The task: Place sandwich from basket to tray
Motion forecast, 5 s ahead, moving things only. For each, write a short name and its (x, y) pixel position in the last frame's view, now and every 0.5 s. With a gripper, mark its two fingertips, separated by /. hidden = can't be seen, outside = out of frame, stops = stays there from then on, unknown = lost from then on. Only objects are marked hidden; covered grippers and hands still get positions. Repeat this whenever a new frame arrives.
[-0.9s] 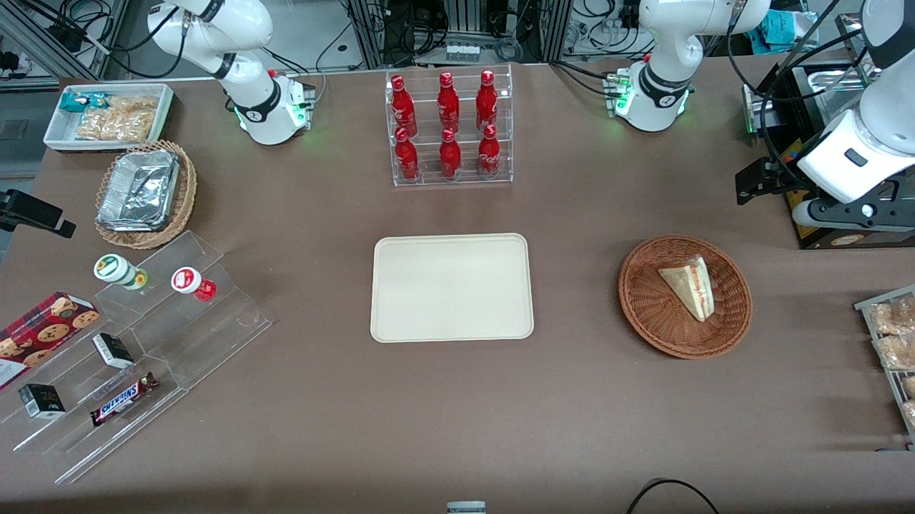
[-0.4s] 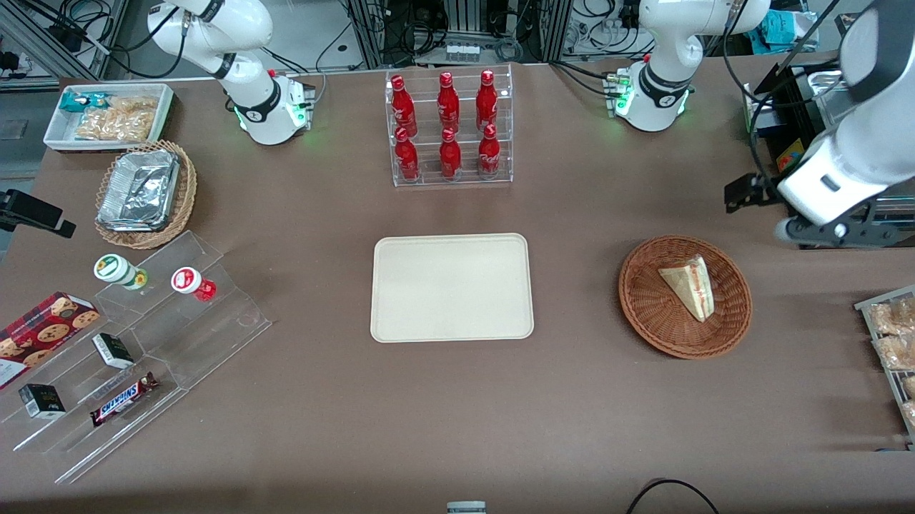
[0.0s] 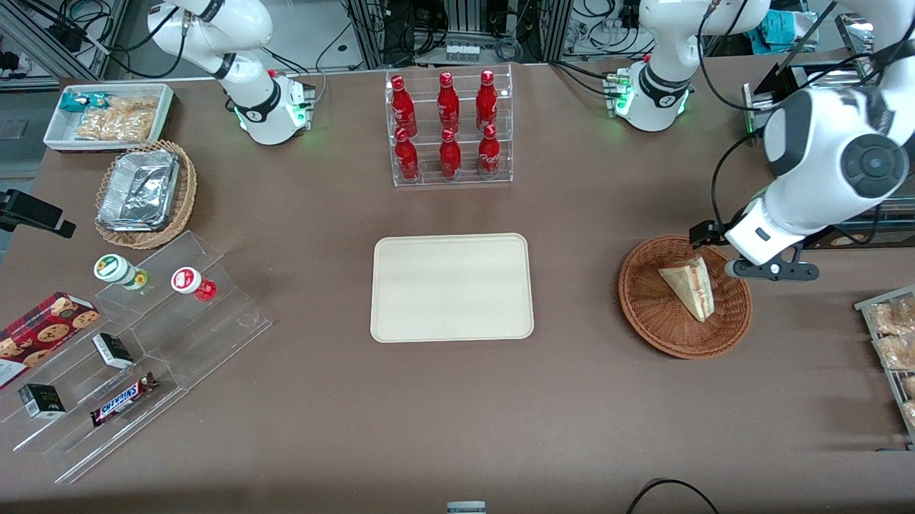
wrapped triangular sandwich: (691, 286) (691, 286) (691, 286) (691, 285) (685, 282) (631, 285) (546, 292) (474, 289) (457, 289) stops
gripper: (697, 246)/(743, 248) (695, 264)/(733, 252) (689, 284)/(715, 259) (680, 284)/(699, 266) (686, 266)/(692, 262) (632, 268)/(639, 267) (540, 281)/(546, 281) (473, 272)/(479, 271) (454, 275)/(460, 274) (440, 276)/(459, 271) (457, 272)/(496, 259)

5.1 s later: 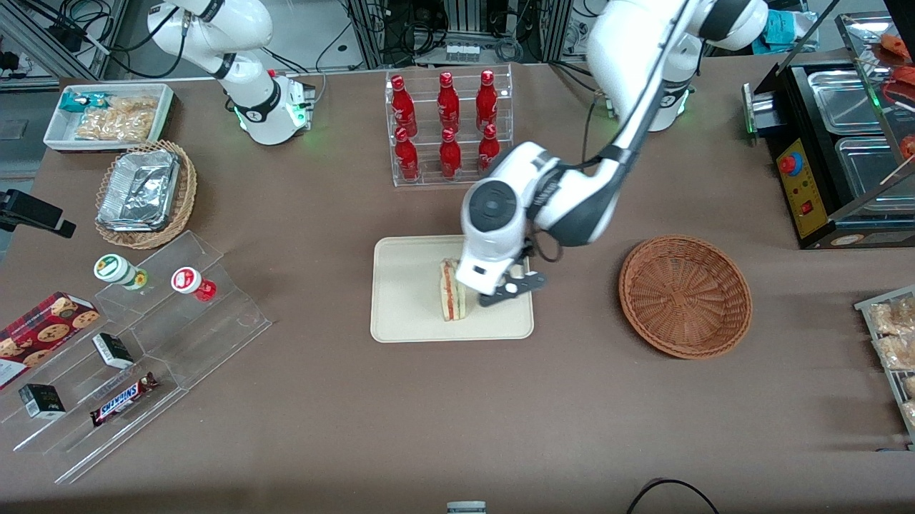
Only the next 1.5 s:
gripper: (475, 275)/(514, 261) (567, 266)/(610, 257) (637, 230)/(685, 225) (718, 199)/(772, 200)

